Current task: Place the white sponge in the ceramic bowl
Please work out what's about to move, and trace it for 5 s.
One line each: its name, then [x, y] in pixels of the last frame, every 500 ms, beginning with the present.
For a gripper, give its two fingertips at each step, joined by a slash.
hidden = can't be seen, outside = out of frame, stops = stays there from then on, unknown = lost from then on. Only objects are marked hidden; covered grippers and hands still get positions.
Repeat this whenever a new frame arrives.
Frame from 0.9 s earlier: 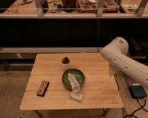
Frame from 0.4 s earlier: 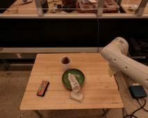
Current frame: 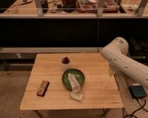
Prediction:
robot's right gripper: [128, 70]/[111, 76] [128, 70]/[111, 76] [128, 70]/[111, 76] [128, 70]/[111, 76] [127, 70]/[111, 76] [115, 72]/[100, 77] [112, 73]/[97, 79] [103, 78]/[93, 86] [99, 79]/[91, 88] [89, 88]/[86, 101] [87, 90]/[86, 104]

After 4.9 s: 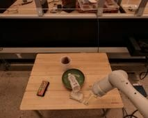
white sponge: [77, 96] [77, 96] [77, 96] [77, 96] [77, 96] [78, 96] [83, 93] [94, 83] [88, 76] [82, 73] [78, 73]
robot's right gripper: [87, 90]/[86, 104] [83, 89]/[81, 103] [85, 91]/[83, 106] [85, 91]/[83, 105] [83, 91]/[80, 105] [81, 94]/[79, 102] [87, 94]/[87, 95] [99, 86]/[98, 87] [93, 79]/[92, 80] [85, 76]/[85, 76] [82, 74]/[81, 78]

